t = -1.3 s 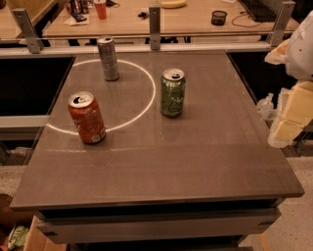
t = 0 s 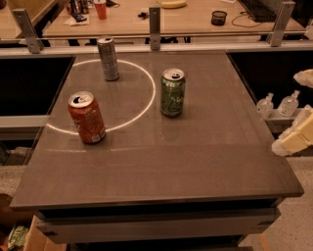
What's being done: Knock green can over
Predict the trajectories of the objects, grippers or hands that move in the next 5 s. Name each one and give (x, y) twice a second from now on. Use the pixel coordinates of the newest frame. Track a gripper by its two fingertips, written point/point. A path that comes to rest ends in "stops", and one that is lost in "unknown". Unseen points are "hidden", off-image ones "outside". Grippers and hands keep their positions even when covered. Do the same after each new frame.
robot gripper: (274, 149)/(295, 77) (264, 146)/(287, 78) (253, 144)/(278, 78) (243, 146)/(273, 88) (239, 148)/(272, 90) (238, 148)/(270, 89) (231, 140)/(259, 82) (219, 130)/(243, 74) (204, 125)/(228, 73) (187, 121)/(216, 71) (173, 119)/(204, 71)

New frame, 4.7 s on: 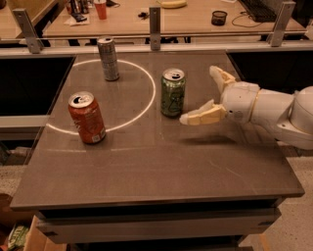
green can: (173, 93) (173, 93) (173, 93) (173, 93) (175, 92) (182, 78) (189, 65) (194, 61) (198, 66) (201, 80) (200, 95)
robot gripper: (181, 120)/(212, 70) (169, 118)/(200, 72) (156, 117)/(187, 74) (154, 105)/(176, 74) (158, 94)/(171, 77) (165, 82)/(178, 63) (172, 75)/(183, 51) (180, 79)/(181, 50) (193, 89)/(179, 59) (203, 101)/(182, 75) (203, 113)/(182, 89)

